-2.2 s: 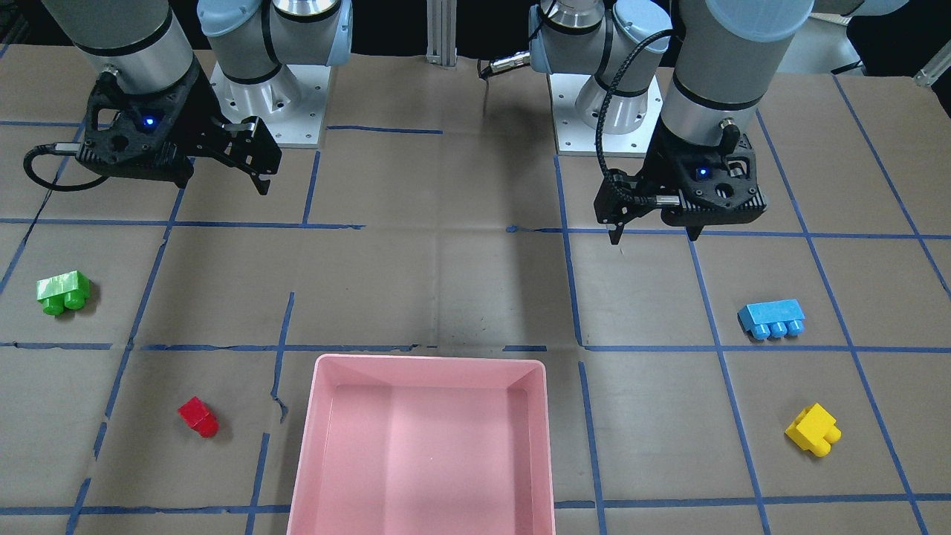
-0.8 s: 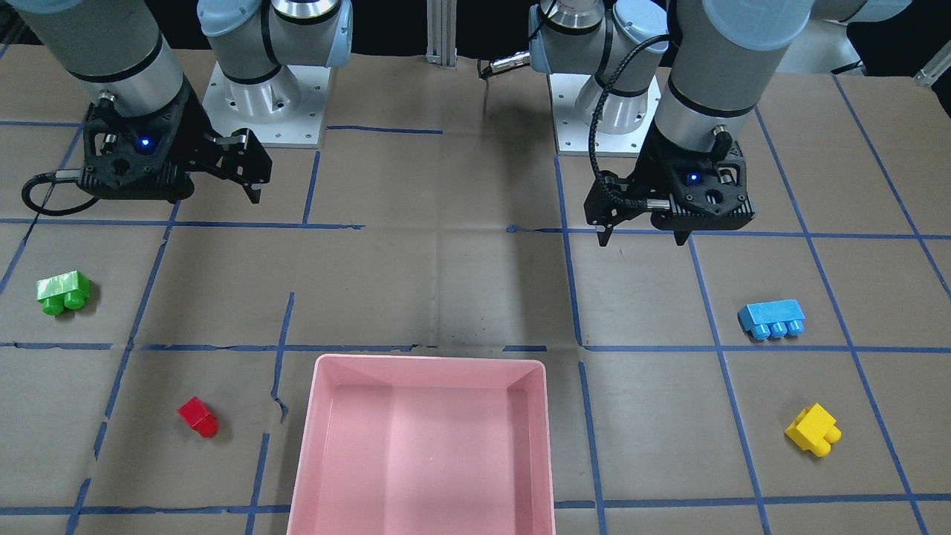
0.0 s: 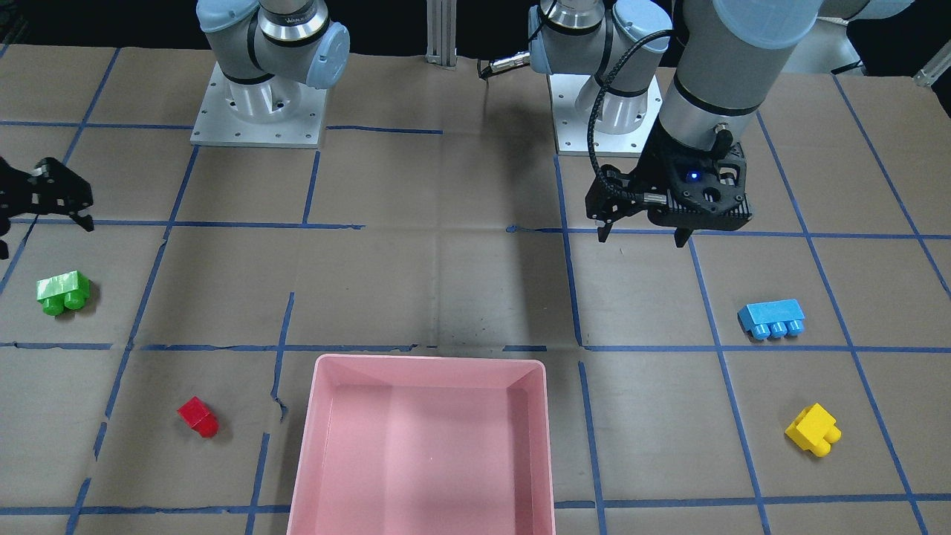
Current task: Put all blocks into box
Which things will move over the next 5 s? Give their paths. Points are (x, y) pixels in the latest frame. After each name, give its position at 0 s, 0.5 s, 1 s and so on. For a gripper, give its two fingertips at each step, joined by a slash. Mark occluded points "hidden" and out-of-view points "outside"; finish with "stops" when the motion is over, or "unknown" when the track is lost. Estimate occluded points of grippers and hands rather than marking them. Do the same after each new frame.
green block: (64, 293) (64, 293) (64, 293) (64, 293) (64, 293) (64, 293) (60, 293) (55, 294) (43, 294) (14, 291) (24, 291)
robot's left gripper: (675, 244)/(605, 239) (755, 253)/(684, 242) (839, 259)/(772, 234) (858, 280)/(808, 234) (853, 310)/(815, 262) (831, 320)/(797, 276) (813, 332)/(781, 288) (797, 342)/(768, 299) (783, 337)/(757, 294) (778, 337)/(755, 296) (781, 332)/(766, 303)
robot's right gripper: (91, 227)/(13, 251) (7, 241)/outside (11, 266)/outside (64, 286)/(6, 306) (90, 288)/(34, 308) (92, 285)/(37, 305) (91, 284)/(40, 301) (90, 285)/(51, 298) (62, 291)/(18, 302) (25, 293)/outside (60, 292)/(4, 295)

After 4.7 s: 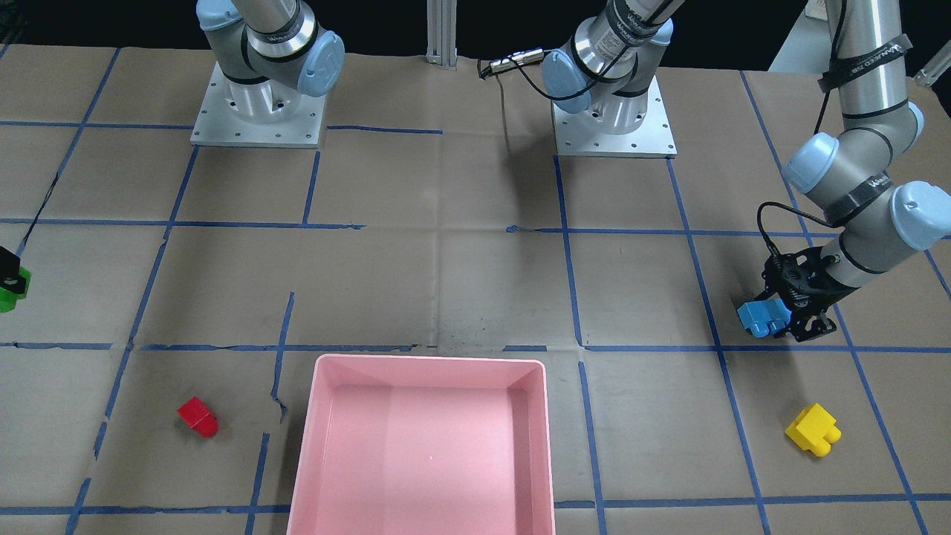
green block: (3, 290) (39, 292) (75, 294) (76, 294) (76, 294) (76, 294) (78, 294) (107, 308) (154, 330) (200, 352) (253, 382)
blue block: (768, 317) (760, 324) (752, 331) (663, 371) (572, 411) (482, 452) (450, 470) (438, 477) stops
robot's left gripper: (775, 336)/(757, 300) (789, 333)/(775, 304) (763, 353)/(749, 321) (709, 393)/(692, 356) (602, 450)/(589, 407) (482, 481)/(477, 437) (445, 471)/(434, 428) (451, 467)/(425, 409) (577, 446)/(533, 391) (722, 422)/(663, 378) (824, 414)/(765, 375)
robot's right gripper: (25, 290)/outside (88, 294)/(33, 295) (108, 292)/(53, 292) (109, 292)/(55, 292) (109, 292)/(55, 292) (110, 292)/(56, 292) (111, 292)/(57, 293) (110, 292)/(56, 293) (118, 297)/(63, 296) (223, 344)/(167, 339) (368, 420)/(315, 414)

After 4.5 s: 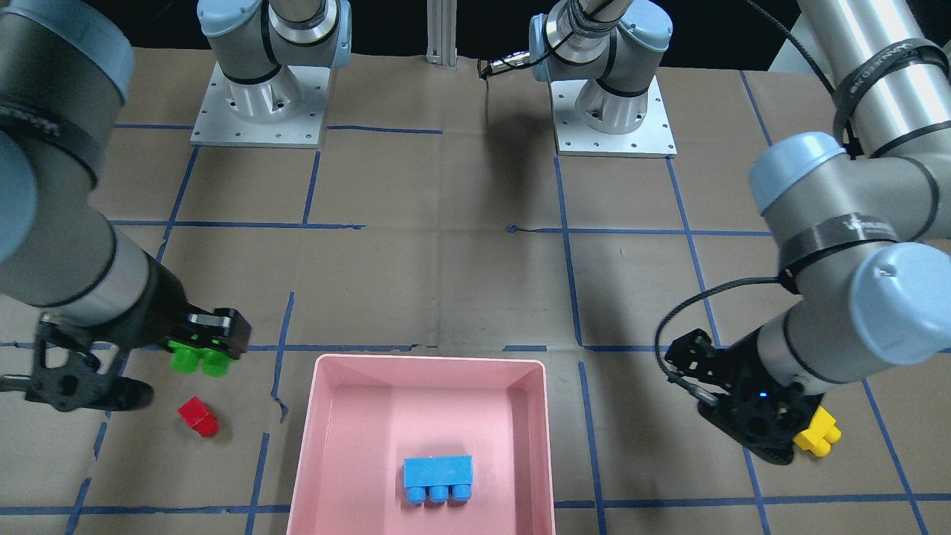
green block: (204, 354) (257, 385) (310, 416) (363, 447) stops
yellow block: (813, 429) (813, 429) (813, 429) (813, 429) (813, 429) (812, 430) (815, 430) (820, 428) (762, 428) (668, 435) (552, 446)
robot's left gripper: (732, 421)/(672, 378) (827, 413)/(768, 374) (844, 433)/(791, 387) (846, 448)/(794, 405) (843, 447)/(794, 404) (841, 451)/(793, 409) (832, 450)/(792, 413) (834, 443)/(806, 413) (807, 444)/(776, 410) (672, 441)/(637, 407) (550, 448)/(519, 416)
robot's right gripper: (236, 350)/(180, 344) (374, 425)/(321, 419) (409, 448)/(360, 443) (415, 444)/(349, 438) (378, 423)/(306, 417) (241, 400)/(163, 401) (182, 366)/(109, 385) (194, 378)/(130, 415) (215, 403)/(157, 443) (235, 410)/(184, 448) (238, 406)/(197, 436)

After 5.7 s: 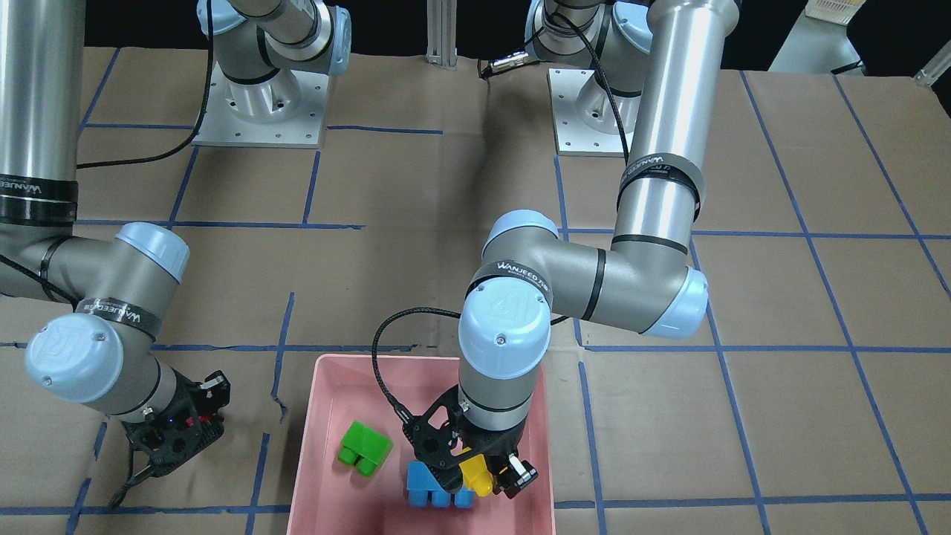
yellow block: (477, 473) (492, 487) (506, 502) stops
red block: (198, 418) (174, 422) (150, 426) (200, 441) (291, 462) (381, 482) (388, 495) stops
robot's left gripper: (498, 486)/(471, 451) (500, 488)/(459, 436) (601, 449)/(544, 401) (676, 347)/(603, 329) (679, 244)/(610, 246) (676, 210)/(608, 215) (674, 220)/(605, 224) (674, 225)/(605, 229) (677, 227)/(607, 230) (678, 223)/(608, 225) (672, 212)/(603, 214)
robot's right gripper: (220, 415)/(199, 429) (196, 424)/(173, 438) (163, 424)/(134, 437) (264, 426)/(234, 432) (382, 450)/(355, 451) (411, 449)/(355, 451) (398, 439)/(330, 441) (312, 379)/(236, 371) (272, 262)/(199, 250) (273, 194)/(203, 179) (281, 199)/(210, 185)

